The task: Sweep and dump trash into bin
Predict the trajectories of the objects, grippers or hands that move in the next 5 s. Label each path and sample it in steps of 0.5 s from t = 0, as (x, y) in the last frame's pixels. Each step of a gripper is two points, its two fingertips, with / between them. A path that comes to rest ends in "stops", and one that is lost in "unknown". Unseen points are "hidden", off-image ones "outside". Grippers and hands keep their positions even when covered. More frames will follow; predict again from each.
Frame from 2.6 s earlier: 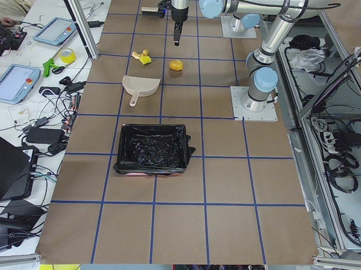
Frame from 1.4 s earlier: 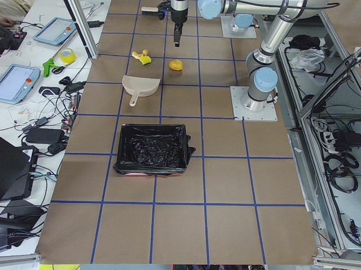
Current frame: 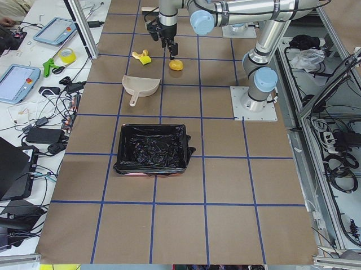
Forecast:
beige hand brush: (155, 11) (155, 11) (155, 11) (155, 11) (155, 11) (155, 10) (154, 16) (153, 24) (152, 33) (152, 42) (152, 50)
robot's left gripper: (172, 59)/(164, 48) (166, 72)/(153, 63) (164, 79)/(148, 75) (156, 84)/(139, 82) (150, 90)/(134, 89) (146, 94)/(131, 93) (144, 96)/(129, 95) (143, 98)/(128, 97) (143, 98)/(130, 98) (138, 98)/(133, 97) (138, 96)/(132, 95)
robot's right gripper: (172, 8)/(173, 1) (173, 9)/(174, 2) (172, 11)/(173, 4) (172, 12)/(173, 6) (173, 11)/(173, 9) (173, 10)/(174, 8) (172, 12)/(172, 10) (173, 25)/(173, 23) (169, 36)/(169, 33) (170, 43)/(170, 41) (169, 51)/(169, 48)

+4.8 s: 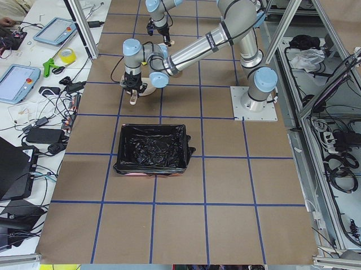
beige hand brush: (153, 48) (151, 53) (150, 57) (149, 62) (148, 66) (147, 67) (147, 67) (146, 66) (144, 60) (143, 54) (143, 48)
yellow sponge piece: (146, 60) (144, 64) (144, 67) (144, 70) (144, 73) stops
robot's right gripper: (170, 48)/(170, 45) (170, 54)/(170, 51) (170, 60)/(170, 57) (171, 65)/(171, 62) (170, 71)/(170, 68) (169, 73)/(170, 70) (168, 74)/(169, 72) (167, 74)/(168, 71) (166, 73)/(167, 71) (164, 66)/(165, 64) (163, 61)/(164, 58)

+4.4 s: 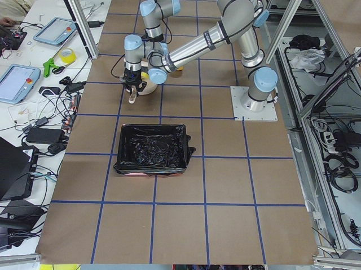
beige dustpan: (140, 86) (140, 86) (140, 86) (140, 86) (140, 86) (140, 86) (143, 85) (149, 85) (154, 84) (159, 84) (165, 85)
beige hand brush: (143, 56) (143, 49) (142, 54) (141, 63) (140, 66) (139, 69) (144, 64) (154, 52) (164, 40) (172, 41) (179, 45)
yellow sponge piece: (144, 75) (144, 75) (144, 76) (144, 77) (143, 79) (143, 80) (146, 81) (150, 81) (155, 81) (160, 82) (164, 83)
robot's left gripper: (137, 96)/(132, 95) (137, 96)/(132, 95) (138, 96)/(132, 95) (138, 96)/(132, 95) (138, 96)/(132, 95) (138, 96)/(133, 95) (139, 96)/(134, 95) (140, 94)/(135, 93) (149, 94)/(144, 93) (163, 94)/(158, 94) (172, 95)/(166, 94)
robot's right gripper: (164, 69)/(165, 67) (163, 61)/(164, 59) (163, 63)/(164, 61) (163, 68)/(164, 66) (163, 68)/(163, 66) (162, 68)/(161, 66) (161, 62)/(160, 59) (165, 50)/(164, 48) (178, 38)/(177, 35) (193, 29)/(192, 27) (204, 33)/(204, 31)

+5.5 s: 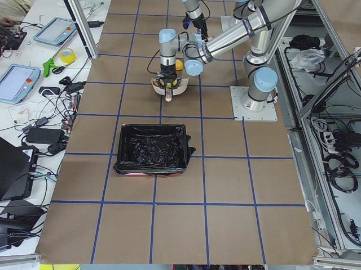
beige dustpan: (170, 86) (169, 86) (169, 86) (168, 86) (165, 81) (162, 76) (159, 70) (156, 74) (154, 78) (153, 85) (156, 107)
beige hand brush: (187, 49) (181, 57) (176, 65) (171, 72) (169, 59) (168, 44) (166, 30) (160, 22) (154, 15) (150, 9) (152, 10)
yellow sponge piece: (169, 84) (168, 85) (168, 85) (168, 86) (165, 82) (162, 78) (159, 73) hidden hidden hidden hidden
orange bread roll: (176, 65) (171, 70) (166, 76) (161, 81) (159, 76) (157, 71) (154, 67) (149, 70) (145, 73) (143, 80) (150, 101)
robot's left gripper: (172, 95)/(166, 95) (172, 95)/(166, 95) (172, 95)/(166, 95) (171, 94)/(166, 95) (171, 94)/(165, 94) (169, 91)/(164, 91) (162, 83)/(157, 83) (155, 84)/(149, 84) (152, 92)/(146, 92) (155, 109)/(148, 108) (156, 128)/(149, 127)
robot's right gripper: (207, 43)/(208, 40) (205, 54)/(206, 51) (199, 67)/(199, 64) (193, 72)/(193, 70) (192, 66)/(192, 63) (190, 49)/(189, 46) (184, 26)/(184, 23) (176, 11)/(176, 8) (168, 9)/(168, 6) (169, 7)/(169, 5) (172, 9)/(172, 7)

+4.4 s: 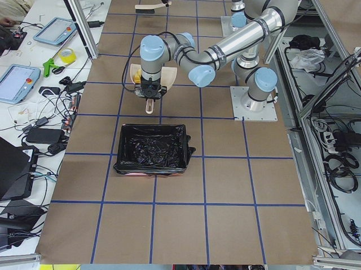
beige dustpan: (152, 80) (155, 102) (158, 124) (161, 146) (155, 149) (149, 152) (143, 153) (135, 150) (131, 144) (133, 128) (138, 111)
yellow sponge piece: hidden hidden hidden (160, 147) (155, 147) (149, 147) (145, 147) hidden hidden (142, 161) (142, 161)
orange bread roll: (141, 76) (148, 96) (155, 117) (162, 137) (167, 143) (171, 148) (175, 152) stops
robot's left gripper: (155, 105)/(148, 105) (156, 124)/(149, 123) (154, 146)/(147, 144) (147, 166)/(140, 163) (132, 162)/(126, 157) (122, 155)/(117, 149) (121, 153)/(116, 147) (110, 145)/(106, 139) (106, 137)/(102, 132) (110, 127)/(106, 122) (118, 105)/(113, 101)
robot's right gripper: (168, 7)/(168, 5) (171, 9)/(171, 6) (172, 9)/(172, 7) (173, 10)/(173, 8) (173, 11)/(173, 9) (173, 11)/(173, 9) (173, 11)/(173, 9) (172, 12)/(172, 5) (167, 2)/outside outside outside

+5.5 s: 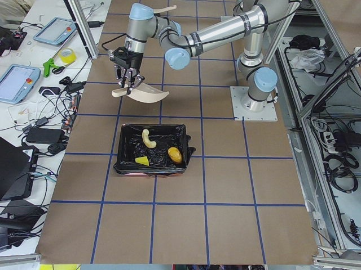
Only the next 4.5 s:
beige dustpan: (144, 93) (144, 84) (143, 82) (141, 80) (140, 83) (139, 85) stops
robot's left gripper: (128, 95)/(122, 92) (133, 89)/(127, 87) (134, 89)/(129, 88) (136, 91)/(131, 90) (136, 94)/(131, 93) (136, 96)/(131, 95) stops

